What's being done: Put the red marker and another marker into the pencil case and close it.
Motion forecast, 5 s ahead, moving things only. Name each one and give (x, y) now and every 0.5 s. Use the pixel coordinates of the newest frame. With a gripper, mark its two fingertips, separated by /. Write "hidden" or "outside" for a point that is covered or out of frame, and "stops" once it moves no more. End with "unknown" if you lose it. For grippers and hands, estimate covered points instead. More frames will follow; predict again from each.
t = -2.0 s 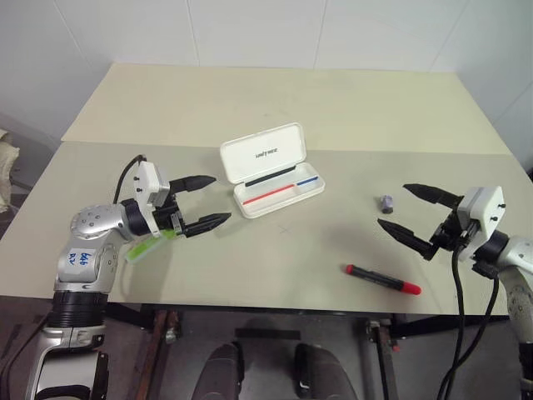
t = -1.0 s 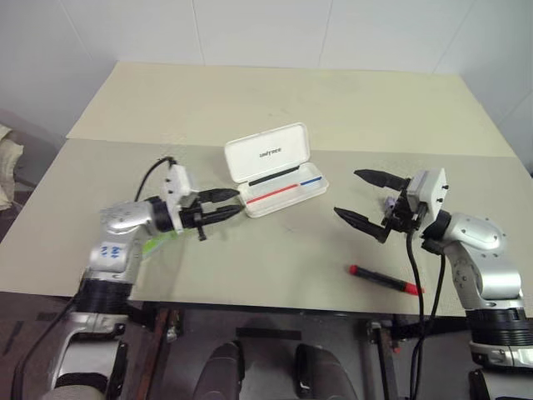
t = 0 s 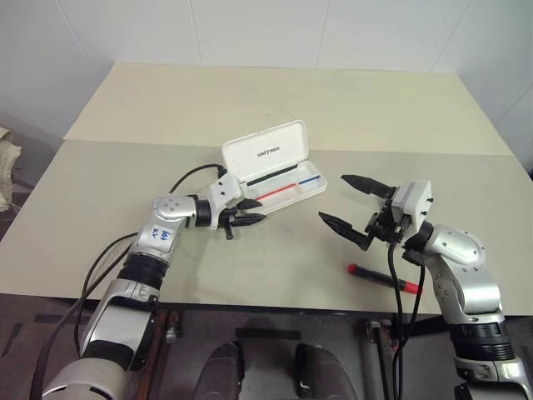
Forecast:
white pencil case: (273, 169) (276, 172) (279, 174) (288, 189) (276, 208) (275, 206) (276, 205) (278, 205) (280, 205) stops
left gripper: (262, 204)/(266, 217) (263, 207)/(267, 217) (264, 210)/(266, 217) (267, 224)/(268, 229) (248, 244)/(249, 249) (262, 235)/(262, 263) (265, 235)/(266, 269) (267, 239)/(268, 273) (269, 242)/(270, 277) (268, 237)/(271, 271) (270, 233)/(272, 269)
right gripper: (341, 177)/(319, 212) (341, 167)/(318, 205) (341, 158)/(318, 197) (340, 153)/(316, 193) (337, 157)/(314, 196) (336, 158)/(314, 197) (350, 174)/(330, 211) (368, 194)/(349, 230) (386, 213)/(369, 248) (388, 228)/(372, 263) (394, 244)/(381, 278)

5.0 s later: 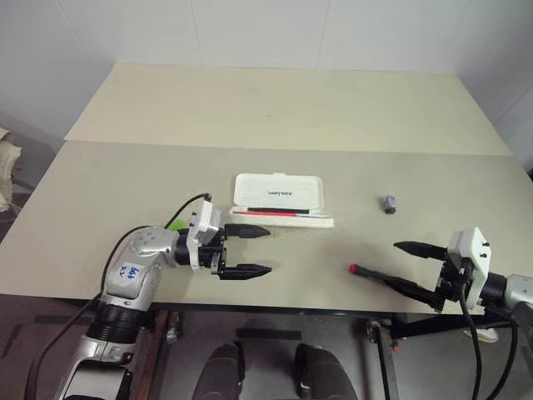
white pencil case: (280, 201) (280, 201) (274, 201) (268, 201) (268, 201) (261, 202) (259, 204) (258, 208) stops
red and black marker: (386, 279) (386, 279) (378, 274) (367, 256) (312, 194) (269, 201) (257, 214) (253, 234) (254, 221) (268, 218) (264, 225)
green highlighter: (158, 241) hidden (146, 248) (142, 251) (141, 252) (132, 256) (132, 256) (132, 256) hidden (132, 254) (133, 253)
small purple eraser: (389, 204) (389, 204) (381, 203) (376, 200) hidden hidden hidden (367, 197) (367, 197) (367, 197) hidden
left gripper: (270, 233)/(272, 269) (253, 223)/(252, 263) (247, 220)/(243, 260) (236, 207)/(237, 244) (222, 197)/(228, 233) (218, 196)/(227, 230) (218, 194)/(227, 229) (221, 194)/(227, 230) (222, 195)/(233, 227) (219, 198)/(229, 233) (216, 201)/(226, 237)
right gripper: (394, 244)/(381, 278) (387, 267)/(375, 298) (377, 267)/(372, 280) (364, 250)/(360, 259) (312, 188)/(308, 202) (266, 195)/(264, 207) (254, 207)/(252, 219) (252, 228)/(249, 241) (252, 214)/(251, 228) (266, 212)/(265, 224) (257, 199)/(256, 233)

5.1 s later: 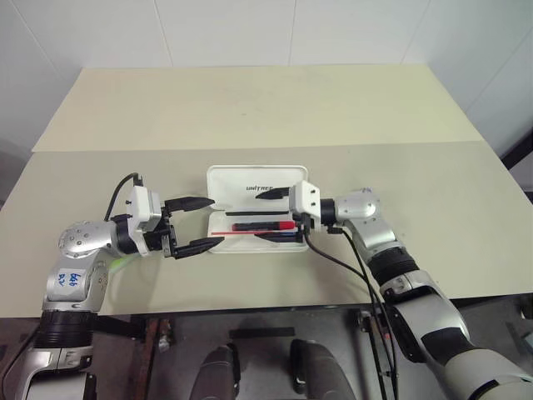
green highlighter: (133, 253) (132, 251) (130, 254) (130, 254) (132, 251) (146, 241) (180, 224) (223, 212) (241, 229) (248, 233) (252, 237)
left gripper: (215, 202)/(225, 238) (157, 208)/(177, 240) (98, 229)/(125, 254) (119, 249)/(140, 273) (123, 249)/(136, 262) (137, 240)/(149, 251) (172, 222)/(182, 235) (216, 209)/(221, 225) (233, 223)/(236, 239) (241, 226)/(244, 242) (244, 229)/(247, 245)
right gripper: (256, 197)/(254, 235) (275, 193)/(272, 238) (298, 187)/(291, 227) (302, 189)/(293, 231) (303, 188)/(294, 231) (305, 188)/(296, 231) (314, 192)/(306, 238) (330, 202)/(324, 251) (330, 202)/(319, 250) (331, 201)/(317, 248) (334, 199)/(319, 246)

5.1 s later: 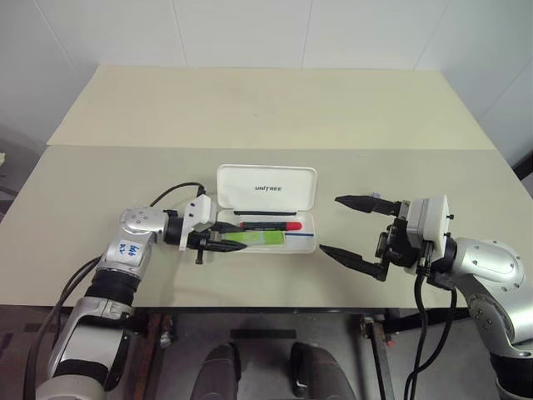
white pencil case: (266, 208) (266, 208) (266, 208) (266, 208) (259, 208) (254, 209) (252, 209) stops
red and black marker: (270, 226) (271, 223) (272, 219) (271, 219) (265, 219) (260, 220) stops
green highlighter: (252, 238) (252, 239) (252, 240) (252, 240) (246, 241) (242, 242) stops
small purple eraser: (375, 200) (375, 200) (375, 200) (373, 200) (367, 197) (362, 196) (343, 206) (297, 231) (285, 238) stops
left gripper: (245, 229)/(247, 246) (249, 225)/(250, 251) (255, 222)/(254, 259) (257, 206)/(256, 248) (251, 189)/(252, 233) (240, 180)/(244, 224) (225, 184)/(232, 225) (207, 197)/(216, 236) (204, 201)/(213, 239) stops
right gripper: (335, 199)/(319, 246) (336, 198)/(319, 244) (337, 197)/(320, 242) (368, 191)/(345, 202) (371, 194)/(353, 196) (366, 195)/(355, 198) (345, 204)/(338, 209) (296, 226)/(294, 234) (281, 228)/(280, 244) (277, 222)/(276, 250) (283, 215)/(280, 252)

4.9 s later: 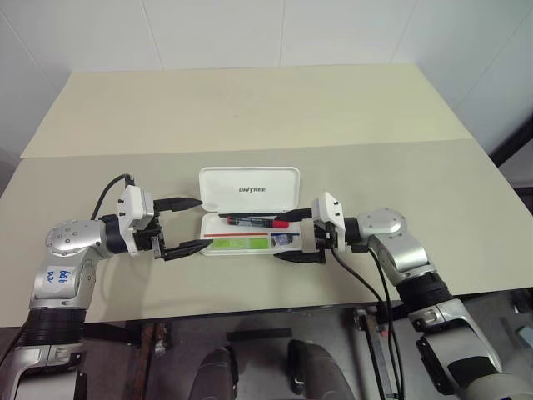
white pencil case: (250, 211) (248, 211) (248, 211) (251, 211) (248, 211) (255, 216) (257, 223) (257, 229) (257, 233) (255, 233) (252, 233)
left gripper: (202, 202)/(213, 240) (199, 197)/(212, 233) (196, 207)/(199, 214) (186, 168)/(189, 172) (194, 153)/(197, 156) (209, 165)/(212, 168) (220, 188)/(222, 191) (233, 215)/(234, 219) (250, 238)/(250, 242) (228, 219)/(235, 235) (206, 199)/(219, 228)
right gripper: (274, 218)/(273, 255) (318, 201)/(310, 240) (348, 193)/(335, 230) (348, 189)/(336, 227) (349, 192)/(335, 228) (348, 193)/(333, 230) (347, 194)/(332, 231) (346, 194)/(330, 231) (343, 194)/(326, 232) (352, 193)/(337, 230) (362, 192)/(347, 229)

